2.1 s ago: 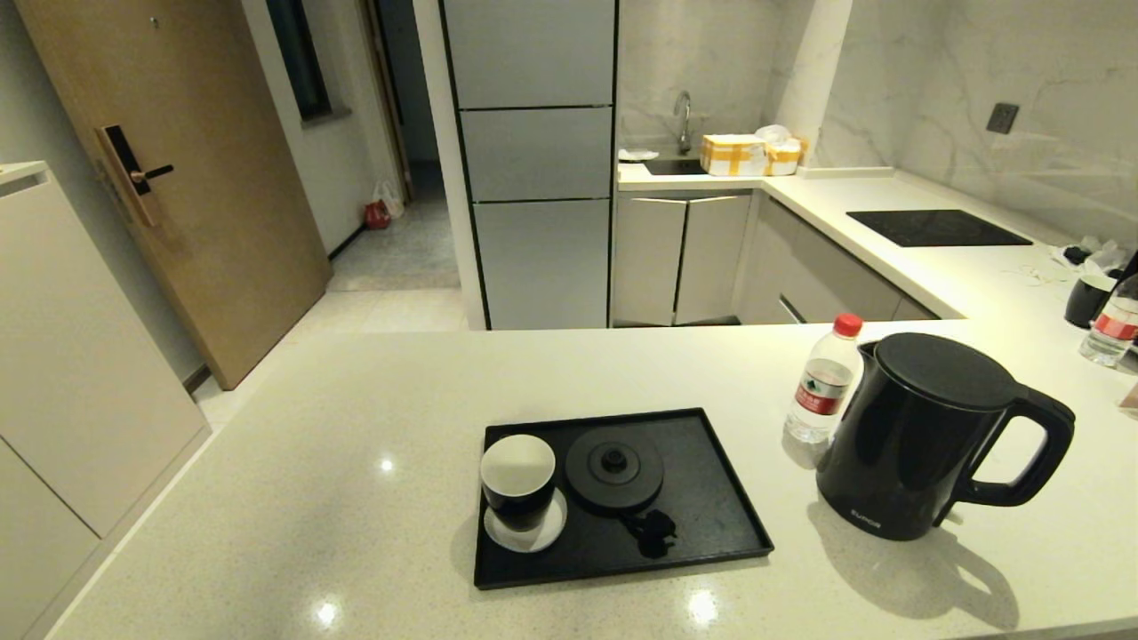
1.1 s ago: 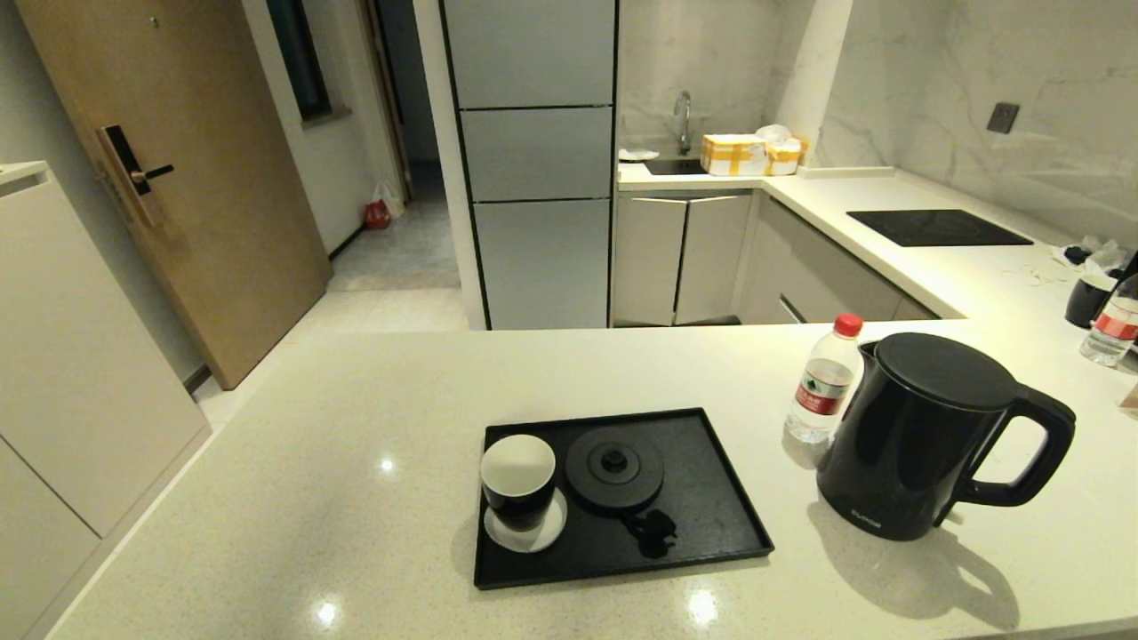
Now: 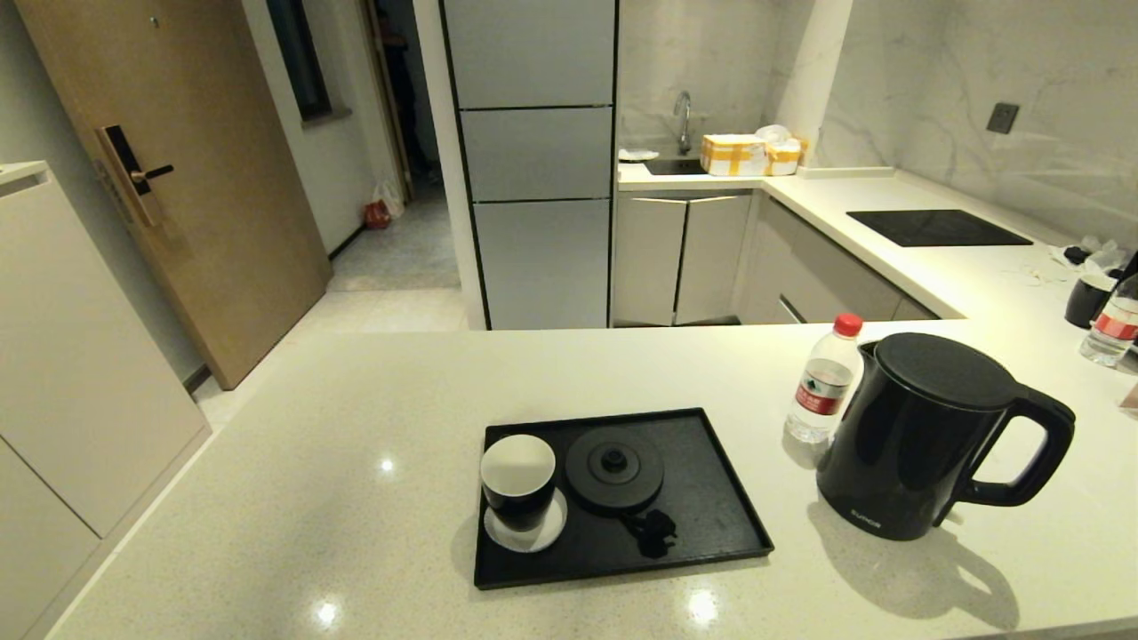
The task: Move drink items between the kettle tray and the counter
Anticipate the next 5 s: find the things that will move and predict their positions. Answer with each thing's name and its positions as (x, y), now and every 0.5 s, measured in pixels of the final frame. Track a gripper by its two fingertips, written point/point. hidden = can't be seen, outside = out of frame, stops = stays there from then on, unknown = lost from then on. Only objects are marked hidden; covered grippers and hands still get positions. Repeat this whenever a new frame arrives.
black electric kettle: (928, 436) (928, 436) (928, 436) (928, 436) (928, 436) (928, 436) (928, 436) (927, 434) (919, 429) (906, 423) (901, 421)
robot's right gripper: outside outside outside (1076, 526)/outside (1106, 533)/outside (1050, 499)/outside (996, 451)/(1106, 489) (984, 444)/(1091, 481) (974, 439)/(1077, 475) (950, 425)/(1043, 458) (947, 427)/(1040, 459)

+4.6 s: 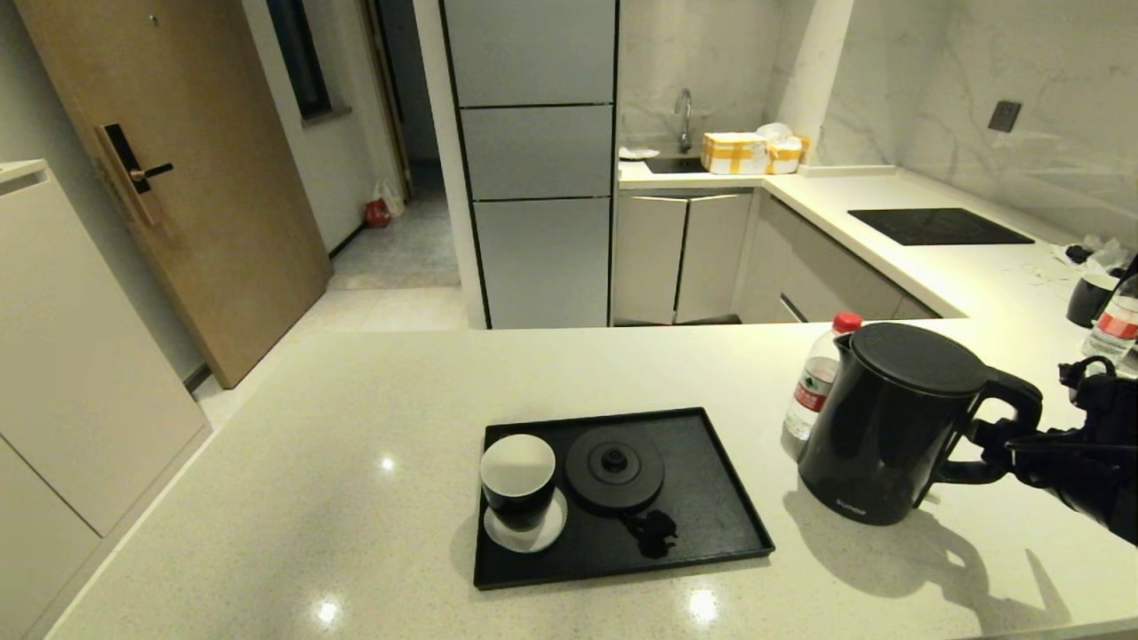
black electric kettle: (903, 421) (901, 421) (899, 420) (898, 420) (898, 420) (908, 423) (865, 408) (818, 391) (771, 381) (721, 389) (670, 397)
robot's right gripper: (948, 425)/(1041, 458) (947, 427)/(1040, 459) (944, 425)/(1034, 457) (942, 416)/(1031, 448) (955, 424)/(1011, 443) (975, 432)/(995, 439) (982, 428)/(1003, 435) (948, 389)/(970, 394) (810, 350)/(829, 352) (717, 358)/(733, 358) (692, 371)/(707, 371)

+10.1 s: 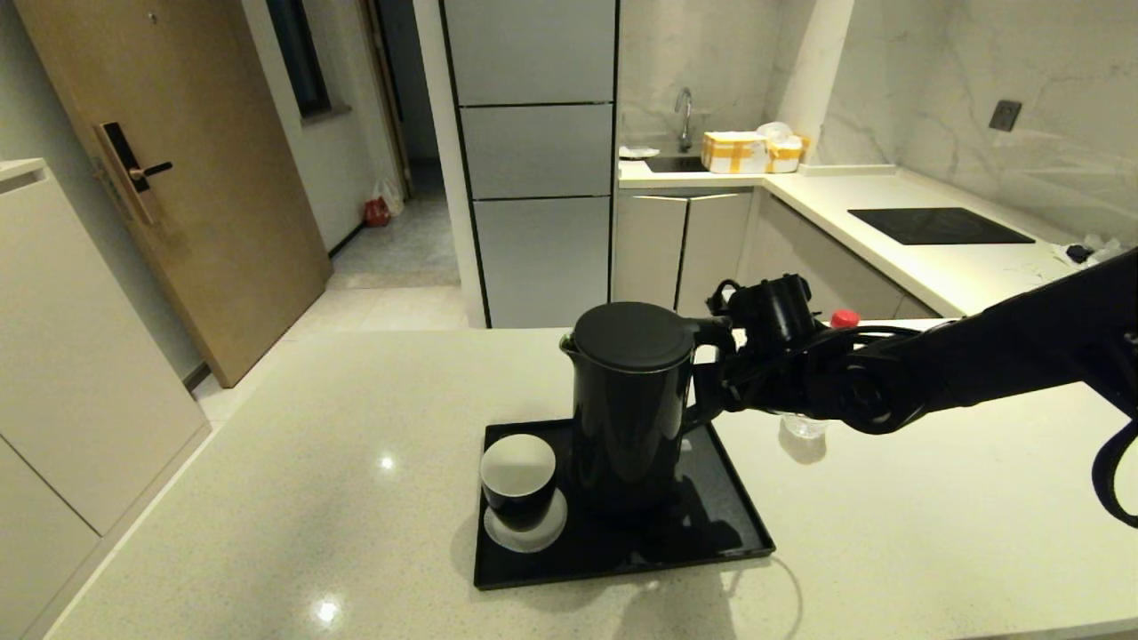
robot's right gripper: (697, 383)/(712, 381) (692, 391)/(707, 389) (696, 392)/(711, 391) (676, 393)/(712, 390) (671, 394)/(730, 389) (686, 403)/(757, 396) (765, 398)/(822, 397) outside outside outside (1078, 475)/(1105, 483)

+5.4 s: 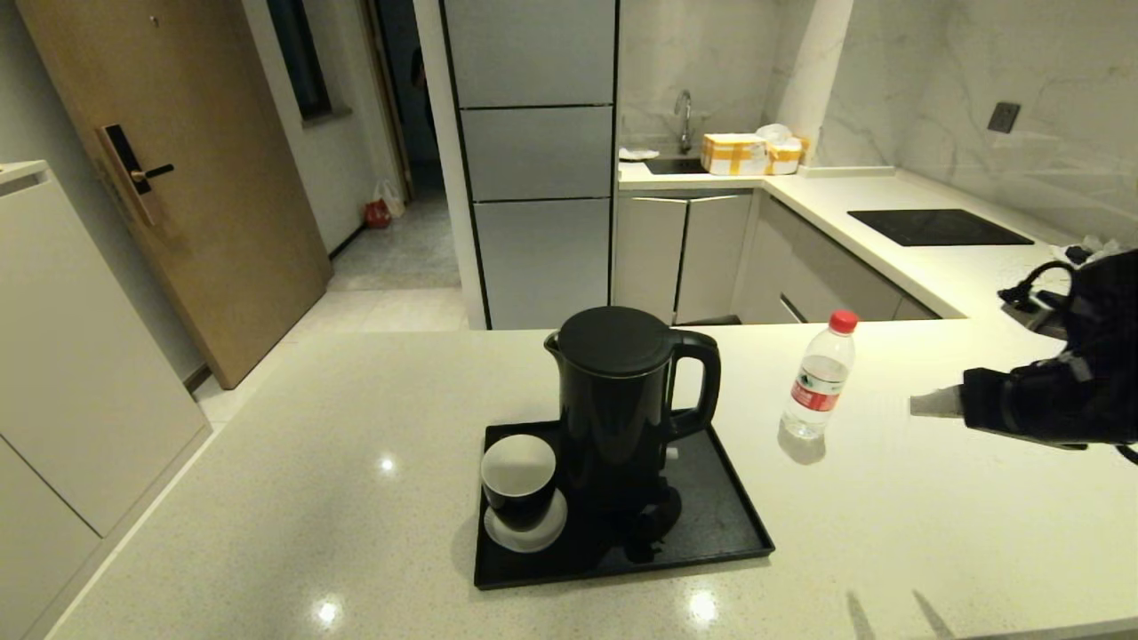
water bottle with red cap: (818, 377) (818, 377) (818, 377) (818, 377) (821, 378) (813, 394) (795, 420) (739, 457) (710, 465) (711, 467) (720, 472)
robot's right gripper: (902, 412)/(958, 422) (800, 382)/(865, 387) (792, 375)/(863, 380) (779, 361)/(848, 366) (791, 363)/(835, 368) (808, 372)/(844, 375) (760, 410)/(801, 411) (709, 446)/(749, 446) (686, 459)/(723, 458) (683, 465)/(741, 459) (679, 463)/(754, 452)

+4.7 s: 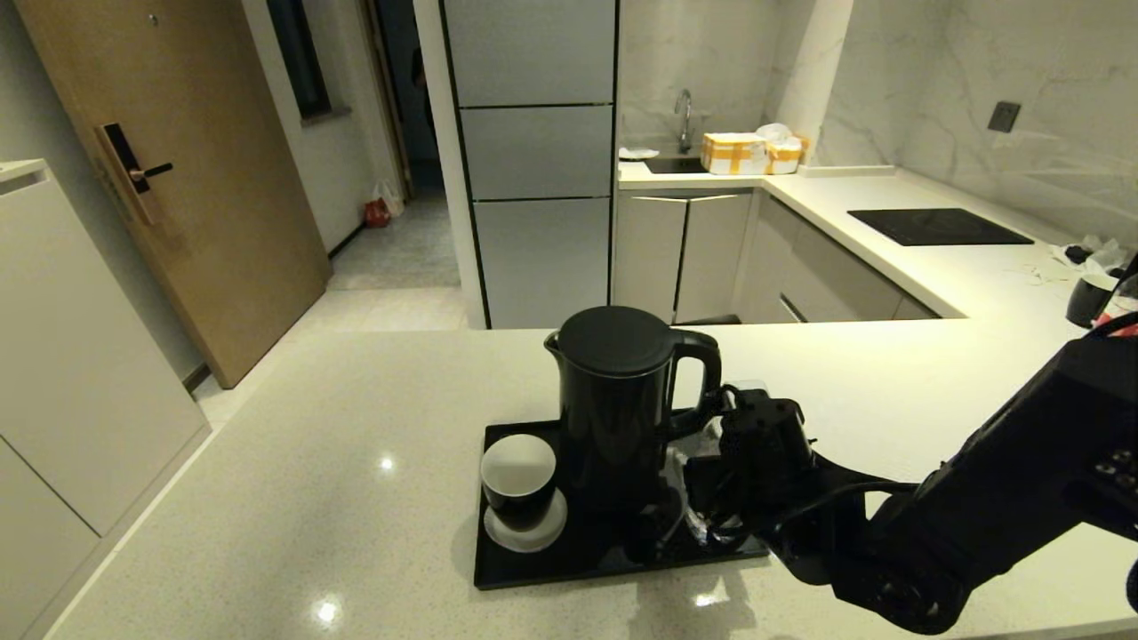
robot's right gripper: (679, 462)/(745, 454) (689, 472)/(768, 460) (768, 468)/(848, 456) outside outside outside outside stops

